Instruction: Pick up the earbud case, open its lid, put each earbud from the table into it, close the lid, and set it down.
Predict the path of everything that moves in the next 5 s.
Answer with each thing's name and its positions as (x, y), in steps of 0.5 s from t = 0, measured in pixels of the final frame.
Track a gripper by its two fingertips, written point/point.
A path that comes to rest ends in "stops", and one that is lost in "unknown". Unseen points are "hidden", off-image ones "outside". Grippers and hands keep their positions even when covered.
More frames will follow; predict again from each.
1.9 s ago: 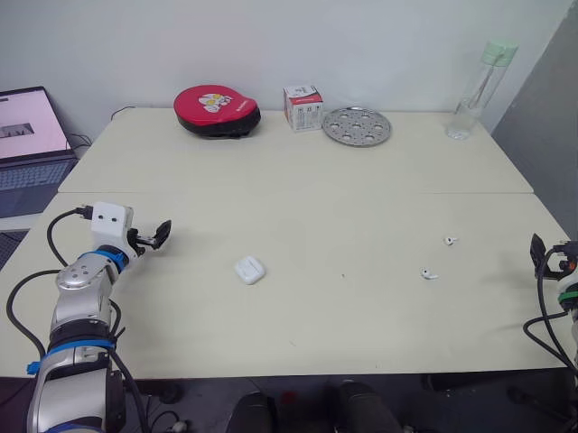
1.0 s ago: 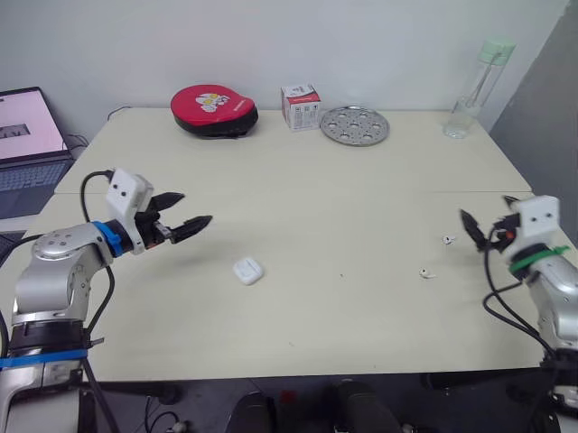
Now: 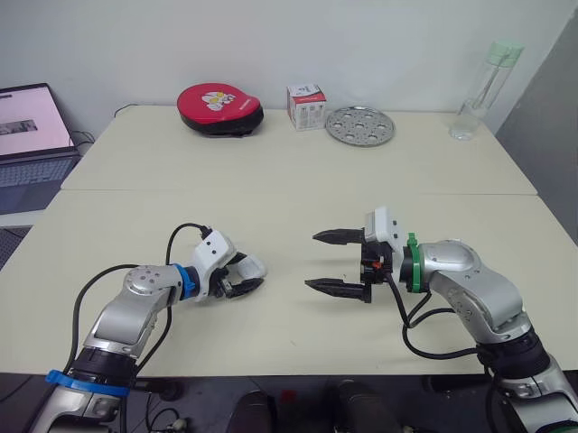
white earbud case: (252, 269) (280, 198) (309, 201) (322, 206) (336, 200) (348, 219) (326, 227) (326, 227) (318, 209) (321, 218) (324, 222)
left gripper: (264, 280)/(247, 256) (293, 211)/(274, 182) (316, 221)/(310, 184) (327, 226)/(326, 187) (331, 231)/(327, 185) (323, 232)/(321, 199) (329, 238)/(330, 210) (332, 235)/(332, 221) (323, 216)/(316, 201) (326, 228)/(318, 213) (329, 234)/(320, 220)
right gripper: (304, 282)/(312, 237) (328, 244)/(342, 216) (310, 225)/(326, 204) (308, 221)/(319, 205) (323, 212)/(333, 202) (341, 229)/(349, 215) (324, 236)/(329, 221) (325, 235)/(330, 220) (341, 230)/(358, 190) (338, 205)/(359, 175) (349, 205)/(369, 179)

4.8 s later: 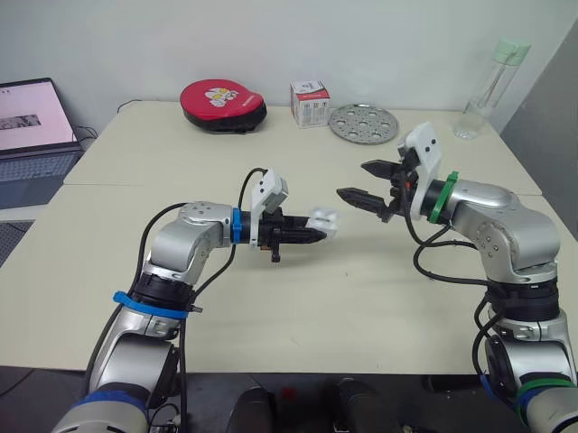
white earbud case: (322, 223) (325, 221) (328, 219) (331, 217) (332, 218) (332, 224) (331, 224) (331, 225) (332, 225) (333, 219) (333, 204)
white earbud: (433, 275) (431, 274) (430, 273) (447, 276) (493, 287) (532, 306) (535, 308) (535, 309) (535, 309) (507, 291) (438, 246)
left gripper: (327, 235)/(319, 220) (331, 233)/(321, 220) (335, 231)/(324, 219) (339, 229)/(326, 219) (341, 229)/(328, 219) (341, 234)/(328, 225) (340, 234)/(327, 226) (340, 234)/(327, 226) (341, 234)/(328, 226) (342, 229)/(328, 221) (343, 214)/(329, 206)
right gripper: (336, 190)/(360, 165) (368, 226)/(382, 201) (400, 262)/(404, 237) (439, 286)/(437, 266) (488, 293)/(487, 283) (530, 312)/(527, 301) (532, 314)/(530, 302) (532, 315)/(530, 303) (533, 316)/(530, 304) (506, 298)/(505, 286) (436, 248)/(439, 239)

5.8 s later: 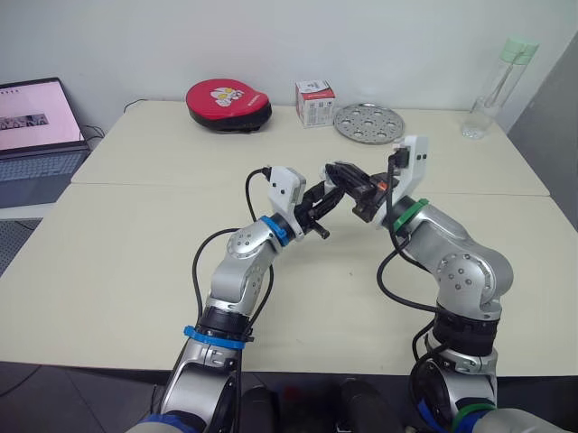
white earbud case: (334, 179) (337, 179) (334, 180) (334, 182) (336, 185) (338, 189) stops
white earbud: (328, 173) (329, 178) (329, 179) (330, 183) (330, 188) (332, 192) stops
left gripper: (345, 189)/(331, 181) (346, 192)/(332, 184) (347, 190)/(331, 183) (347, 194)/(332, 185) (347, 197)/(333, 189) (348, 199)/(333, 192) stops
right gripper: (325, 168)/(333, 163) (324, 176)/(331, 172) (334, 171)/(339, 168) (331, 176)/(340, 173) (353, 194)/(363, 188) (418, 227)/(422, 213) (452, 251)/(451, 234) (460, 252)/(459, 238) (462, 245)/(462, 237) stops

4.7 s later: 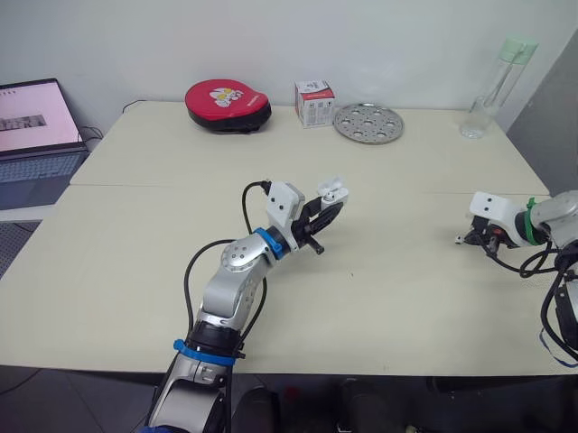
white earbud: (461, 240) (461, 239) (461, 237) (450, 232) (435, 226) (437, 227) hidden (439, 228) hidden hidden hidden
right gripper: (463, 241)/(465, 235) (460, 243)/(462, 233) (455, 244)/(460, 230) (456, 239)/(461, 229) (452, 233)/(458, 226) (439, 226)/(448, 219) (422, 221)/(435, 218) (419, 229)/(439, 224) (425, 238)/(427, 227) (445, 254)/(450, 241) (464, 269)/(473, 254)

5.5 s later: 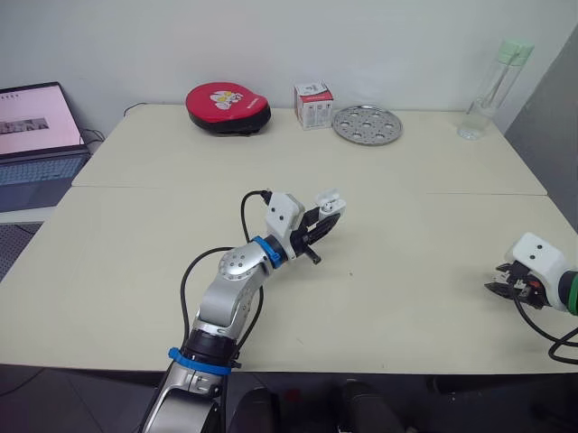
white earbud case: (331, 204) (331, 204) (328, 205) (327, 205) (329, 207) (327, 210) (324, 211) (324, 211) (327, 210) (335, 206) (343, 202)
white earbud: (327, 207) (327, 207) (324, 208) (323, 209) (326, 211) (324, 213) (322, 214) (321, 214) (324, 212) (331, 209) (339, 205)
white earbud: (501, 278) (502, 280) (501, 281) (503, 287) (502, 289) (501, 288) (500, 288) (483, 280) (447, 258) (412, 233) (377, 209)
left gripper: (340, 213)/(325, 206) (340, 213)/(325, 206) (338, 214)/(323, 206) (337, 215)/(322, 207) (339, 216)/(325, 209) (336, 218)/(322, 211) (334, 219)/(320, 213) (334, 219)/(319, 213) (337, 218)/(322, 212) (345, 216)/(331, 208) (353, 213)/(339, 205)
right gripper: (484, 285)/(496, 268) (506, 264)/(512, 257) (501, 274)/(506, 268) (499, 274)/(504, 269) (505, 294)/(501, 263) (502, 298)/(498, 272) (498, 297)/(497, 282) (480, 286)/(481, 276) (442, 263)/(444, 253) (408, 237)/(411, 228) (373, 211)/(379, 203)

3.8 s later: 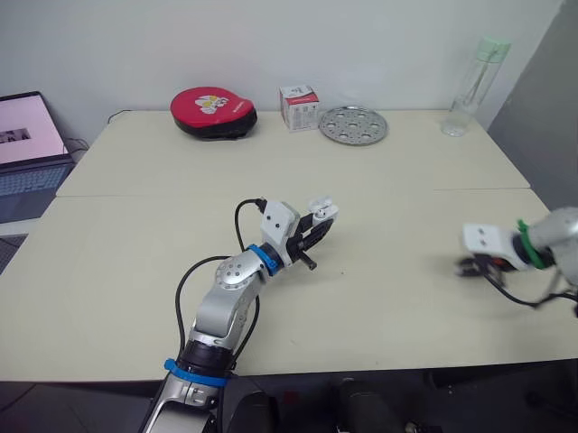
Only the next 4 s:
white earbud case: (323, 211) (331, 207) (340, 204) (348, 200) (348, 203) (365, 223) (368, 234) (357, 243) (337, 253)
white earbud: (321, 214) (328, 210) (336, 207) (343, 203) (344, 206) (359, 224) hidden hidden hidden
white earbud: (461, 268) (426, 243) (391, 219) (356, 194) (355, 201) (372, 222) hidden hidden hidden
left gripper: (333, 219)/(319, 213) (342, 217)/(327, 210) (350, 214)/(336, 206) (359, 212)/(344, 203) (359, 214)/(344, 204) (372, 236)/(359, 222) (375, 245)/(363, 229) (364, 249)/(353, 242) (328, 263)/(306, 253)
right gripper: (456, 273)/(457, 262) (421, 247)/(424, 238) (387, 222)/(392, 213) (352, 196)/(359, 188) (370, 216)/(383, 202) (382, 205)/(388, 199) (367, 214)/(372, 211) (375, 256)/(387, 228) (385, 265)/(402, 230)

